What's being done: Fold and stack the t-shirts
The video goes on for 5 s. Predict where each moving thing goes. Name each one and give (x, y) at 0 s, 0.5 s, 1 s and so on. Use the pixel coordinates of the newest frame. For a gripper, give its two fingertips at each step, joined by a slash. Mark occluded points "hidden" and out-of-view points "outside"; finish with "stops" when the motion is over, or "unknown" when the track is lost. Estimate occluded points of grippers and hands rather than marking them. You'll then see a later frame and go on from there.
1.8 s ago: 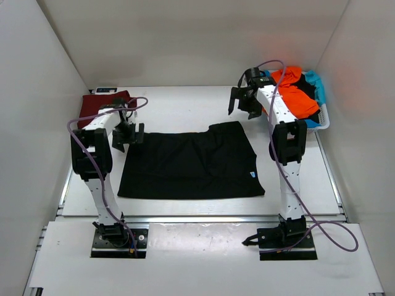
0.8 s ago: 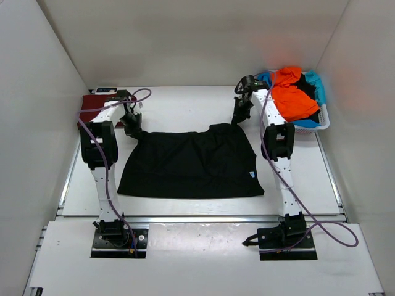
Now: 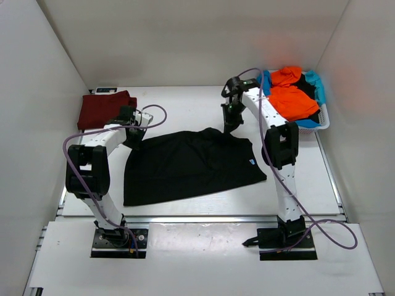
black t-shirt: (191, 165) (190, 171) (188, 171) (187, 163) (184, 167) (183, 169) stops
robot's left gripper: (136, 148)/(136, 148) (134, 152)/(134, 152) (135, 157)/(135, 157) (132, 143)/(132, 143) (127, 157)/(127, 157) (127, 161)/(127, 161) (125, 163)/(129, 165) (119, 160)/(133, 165) (120, 162)/(131, 164) (129, 167)/(129, 167) (127, 172)/(127, 172)
robot's right gripper: (226, 134)/(227, 134) (240, 147)/(241, 147) (236, 146)/(237, 146) (231, 127)/(232, 127) (232, 153)/(233, 153) (232, 157)/(234, 157) (228, 157)/(236, 157) (202, 138)/(215, 136) (203, 149)/(210, 148) (207, 152)/(208, 152) (207, 162)/(209, 162)

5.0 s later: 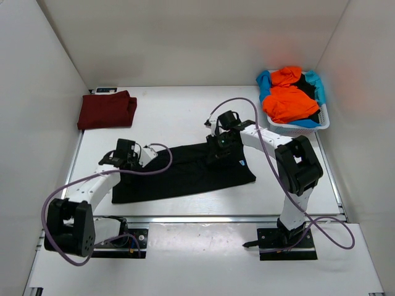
black t-shirt: (183, 171) (183, 172) (183, 173) (183, 174) (183, 182) (183, 183) (183, 183) (183, 183) (183, 183) (183, 179) (183, 176)
robot's left gripper: (128, 173)/(128, 173) (127, 177)/(127, 177) (124, 177)/(127, 182) (111, 177)/(120, 184) (106, 172)/(116, 178) (105, 182)/(115, 186) (112, 172)/(120, 172) (114, 180)/(122, 179) (122, 180)/(122, 180) (120, 170)/(120, 170) (123, 162)/(123, 162)
robot's right gripper: (207, 163)/(208, 163) (209, 169)/(211, 168) (207, 148)/(208, 147) (204, 163)/(205, 162) (209, 181)/(209, 181) (226, 149)/(232, 149) (236, 159)/(245, 160) (235, 158)/(243, 160) (236, 161)/(242, 163) (244, 159)/(245, 160) (245, 158)/(246, 159)

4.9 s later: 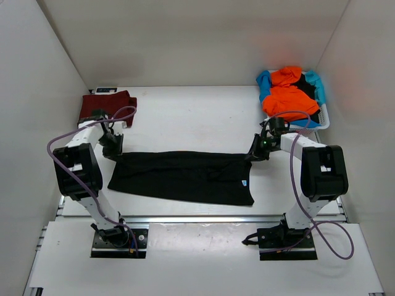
robot's left gripper: (122, 162)/(122, 162) (120, 160)/(125, 160) (121, 155)/(121, 155) (116, 161)/(121, 161) (121, 163)/(124, 163) (124, 163)/(124, 163) (122, 148)/(122, 148) (114, 151)/(131, 151) (110, 160)/(129, 161) (111, 166)/(129, 167) (111, 166)/(129, 168)
robot's right gripper: (245, 159)/(246, 160) (242, 155)/(243, 155) (241, 157)/(242, 157) (241, 158)/(242, 158) (242, 159)/(243, 160) (242, 160)/(243, 160) (244, 159)/(245, 159) (232, 151)/(237, 151) (211, 164)/(212, 164) (218, 185)/(219, 185) (211, 179)/(212, 178)

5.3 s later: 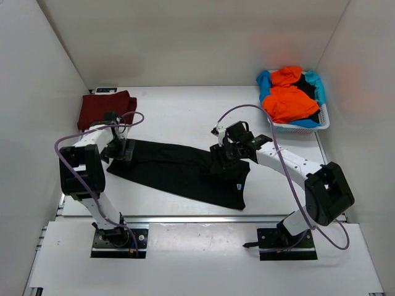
robot's left gripper: (110, 162)/(128, 164) (138, 140)/(153, 149) (134, 148)/(151, 155) (107, 156)/(126, 158) (116, 163)/(119, 164) (97, 151)/(117, 154) (155, 129)/(169, 139) (194, 150)/(207, 160) (199, 150)/(210, 158) (198, 155)/(207, 162) (199, 159)/(199, 159)
robot's right gripper: (211, 172)/(218, 169) (216, 188)/(224, 184) (230, 176)/(235, 176) (235, 173)/(244, 175) (235, 149)/(241, 150) (232, 149)/(244, 148) (232, 161)/(239, 160) (226, 163)/(235, 164) (227, 164)/(235, 166) (227, 165)/(233, 167) (230, 166)/(231, 166)

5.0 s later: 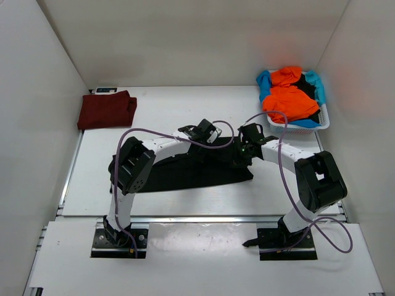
black t-shirt: (181, 166) (180, 167) (178, 170) (178, 170) (178, 169) (172, 163) (175, 161) (177, 159) (179, 157) stops
robot's left gripper: (198, 159)/(198, 159) (195, 162)/(196, 162) (196, 165)/(200, 168) (155, 135)/(169, 139) (104, 167)/(118, 170) (103, 172)/(115, 180) (113, 173)/(123, 182) (122, 177)/(131, 186) (146, 178)/(154, 187) (156, 184)/(165, 191) (127, 161)/(145, 168)
robot's right gripper: (230, 166)/(231, 166) (228, 165)/(232, 165) (226, 159)/(228, 159) (230, 149)/(231, 149) (234, 155)/(235, 155) (228, 129)/(232, 129) (238, 148)/(239, 148) (234, 152)/(235, 152) (228, 120)/(230, 120) (238, 108)/(242, 108) (202, 163)/(213, 160)

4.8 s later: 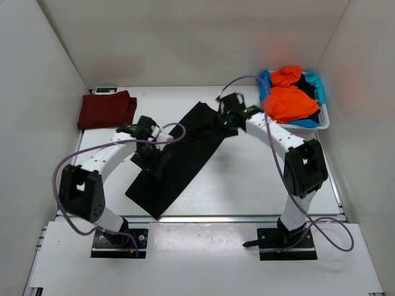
black t-shirt: (181, 159) (181, 159) (181, 159) (181, 159) (182, 162) (192, 159) (202, 157) stops
robot's left gripper: (145, 169)/(160, 178) (116, 165)/(135, 168) (121, 177)/(140, 178) (124, 179)/(142, 180) (124, 177)/(142, 178) (142, 170)/(158, 175) (154, 178)/(169, 184) (157, 182)/(169, 191) (170, 176)/(179, 194) (187, 186)/(192, 207) (188, 195)/(190, 215)
robot's right gripper: (214, 138)/(223, 136) (186, 179)/(198, 178) (160, 196)/(179, 198) (148, 202)/(167, 206) (167, 211)/(172, 213) (206, 197)/(207, 197) (221, 192)/(232, 196) (204, 190)/(212, 192) (215, 192)/(224, 195) (220, 196)/(230, 200) (220, 197)/(230, 201)

